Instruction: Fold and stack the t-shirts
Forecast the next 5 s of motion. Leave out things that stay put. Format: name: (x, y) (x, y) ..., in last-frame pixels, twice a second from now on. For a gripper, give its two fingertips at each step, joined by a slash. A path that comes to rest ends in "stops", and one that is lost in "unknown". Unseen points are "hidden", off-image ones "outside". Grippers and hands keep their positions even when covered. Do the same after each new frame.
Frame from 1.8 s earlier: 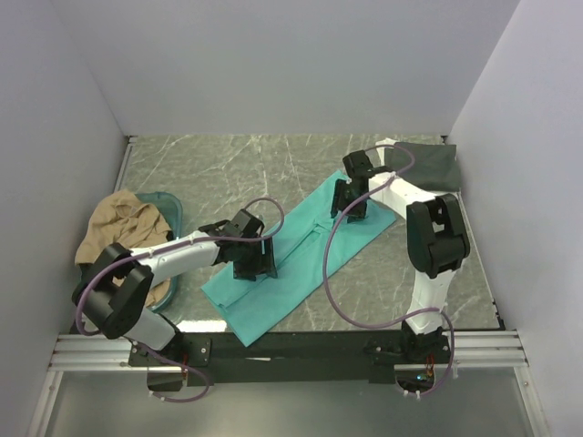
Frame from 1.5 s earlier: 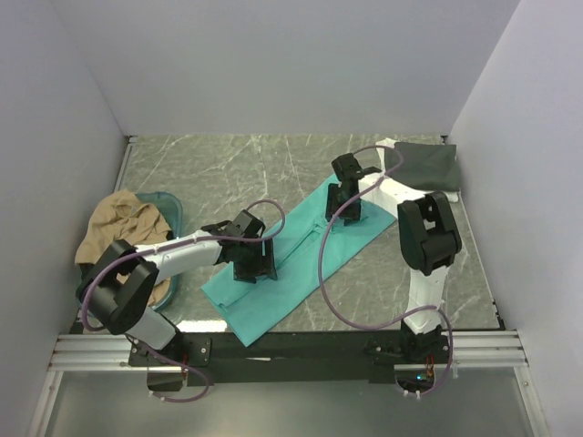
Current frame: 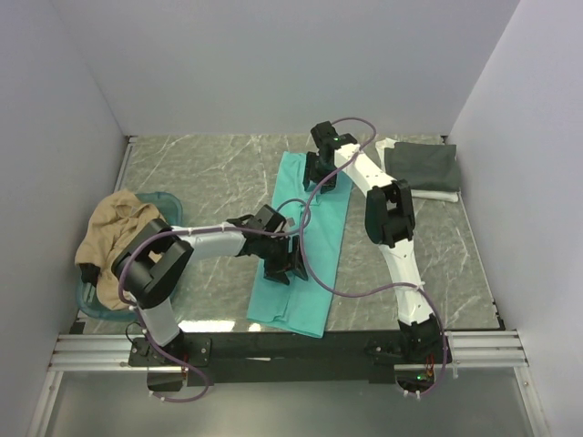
teal t-shirt: (302, 243) (302, 243) (302, 243) (302, 243) (302, 243) (302, 243) (302, 243) (302, 243) (304, 241) (305, 240) (306, 228)
robot's left gripper: (289, 283)/(307, 279) (297, 269)/(316, 265) (276, 242)/(296, 238) (248, 267)/(269, 262) (246, 278)/(267, 271) (248, 288)/(269, 283) (245, 303)/(266, 299) (250, 314)/(268, 311) (258, 321)/(269, 319) (261, 318)/(261, 318) (267, 286)/(267, 286)
robot's right gripper: (305, 190)/(320, 193) (304, 189)/(319, 192) (322, 152)/(339, 156) (345, 227)/(363, 231) (357, 275)/(374, 280) (351, 286)/(368, 292) (326, 312)/(343, 314) (312, 335)/(328, 334) (315, 335)/(325, 335) (323, 328)/(323, 328) (331, 292)/(331, 292)

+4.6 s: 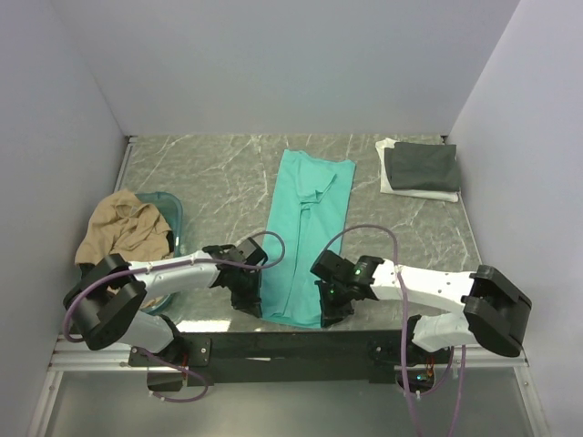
teal t-shirt: (305, 239) (306, 226) (307, 212) (307, 203) (308, 196) (308, 194) (308, 194) (308, 194) (309, 194) (309, 195) (309, 215)
robot's left gripper: (260, 315)/(260, 315) (268, 279)/(268, 279) (269, 248)/(269, 248) (276, 216)/(276, 216) (278, 203)/(279, 202) (266, 194)/(288, 186) (256, 222)/(276, 214) (257, 223)/(275, 217) (268, 230)/(278, 226) (274, 230)/(274, 230) (272, 256)/(272, 256)
robot's right gripper: (322, 325)/(322, 325) (333, 286)/(333, 286) (335, 251)/(335, 251) (339, 224)/(339, 224) (338, 210)/(338, 210) (330, 193)/(343, 195) (334, 223)/(346, 226) (330, 228)/(341, 231) (329, 238)/(336, 240) (330, 240)/(330, 240) (333, 263)/(333, 263)

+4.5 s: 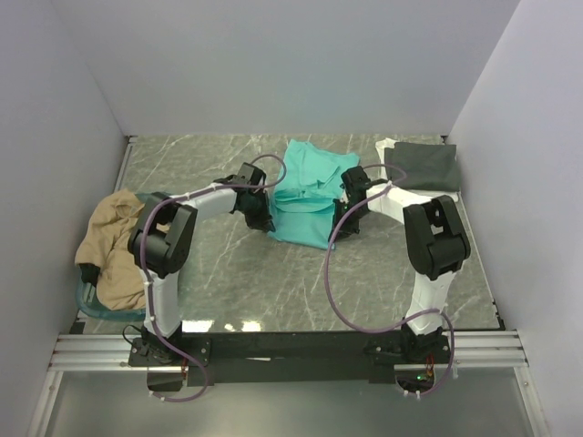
teal t-shirt: (309, 195) (309, 217) (307, 235) (306, 237) stops
robot's left gripper: (274, 230)/(274, 230) (272, 258)/(272, 258) (270, 276)/(270, 276) (264, 277)/(268, 276) (263, 279)/(266, 279) (264, 280)/(265, 279) (264, 282)/(265, 282) (264, 281)/(266, 281) (254, 283)/(270, 281) (252, 285)/(267, 284) (250, 287)/(265, 286)
robot's right gripper: (330, 241)/(330, 241) (333, 265)/(333, 265) (337, 280)/(341, 281) (321, 256)/(329, 257) (292, 264)/(299, 264) (287, 257)/(294, 257) (294, 224)/(300, 225) (314, 227)/(321, 229) (327, 280)/(335, 281) (326, 291)/(334, 291) (326, 296)/(334, 296)

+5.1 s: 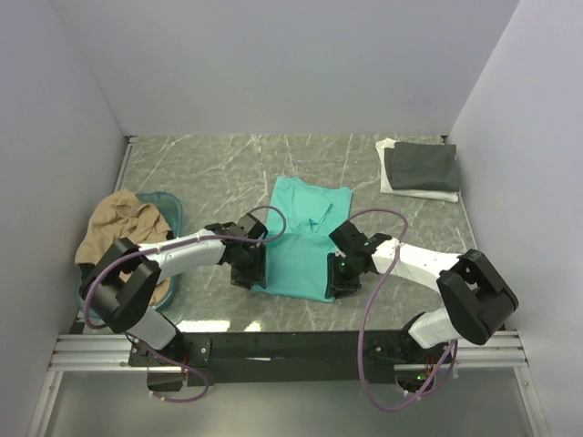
robot's left gripper: (250, 287)/(265, 286) (248, 288)/(263, 286) (249, 290)/(262, 289) (260, 289)/(260, 289) (257, 282)/(257, 282) (253, 278)/(253, 278) (254, 276)/(254, 276) (260, 272)/(260, 272) (263, 251)/(263, 251) (267, 233)/(267, 233) (270, 222)/(270, 222)
robot's right gripper: (326, 296)/(333, 297) (325, 296)/(332, 297) (325, 297)/(331, 297) (325, 300)/(326, 300) (328, 293)/(328, 293) (335, 292)/(335, 292) (337, 291)/(337, 291) (343, 276)/(343, 276) (343, 250)/(343, 250) (342, 237)/(342, 237) (340, 225)/(340, 225)

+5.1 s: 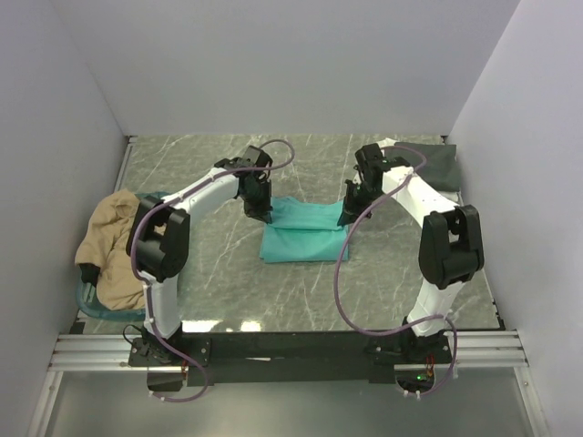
teal t-shirt: (306, 230) (306, 225) (308, 222) (308, 222) (308, 222) (308, 222) (309, 222) (315, 221) (329, 211) (352, 191) (378, 172)
robot's left gripper: (270, 221)/(270, 221) (273, 210)/(274, 210) (255, 191)/(279, 184) (253, 217)/(276, 211) (258, 223)/(278, 217) (269, 225)/(280, 222) (274, 226)/(279, 225) (276, 227)/(286, 224) (263, 225)/(285, 219) (254, 229)/(276, 223) (248, 252)/(269, 245)
robot's right gripper: (340, 224)/(340, 224) (340, 220)/(340, 220) (345, 182)/(358, 190) (342, 219)/(356, 228) (343, 217)/(358, 226) (340, 225)/(357, 234) (334, 222)/(349, 232) (337, 229)/(339, 230) (353, 208)/(353, 208) (376, 187)/(376, 187) (398, 158)/(398, 158)

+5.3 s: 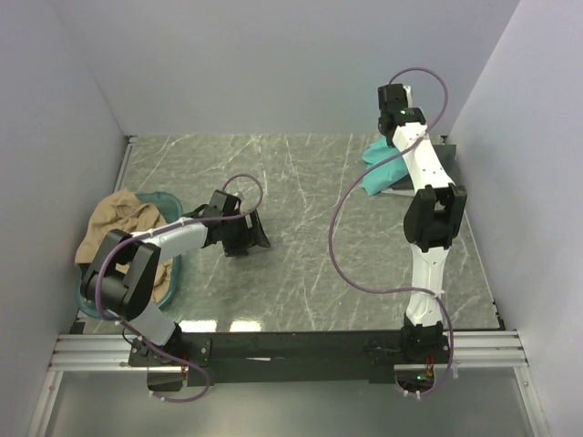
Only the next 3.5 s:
teal t-shirt: (392, 164) (402, 161) (414, 159) (417, 162) (421, 162) stops
robot's left gripper: (248, 253)/(269, 245) (248, 253)/(269, 245) (247, 252)/(268, 244) (248, 255)/(270, 247) (248, 255)/(270, 247) (244, 239)/(267, 232) (229, 233)/(253, 224) (216, 235)/(239, 225)
robot's right gripper: (408, 145)/(408, 145) (420, 144)/(420, 144) (440, 141)/(440, 141) (447, 139)/(447, 139) (434, 165)/(456, 169) (414, 166)/(438, 175) (331, 223)/(354, 225) (316, 232)/(338, 232)

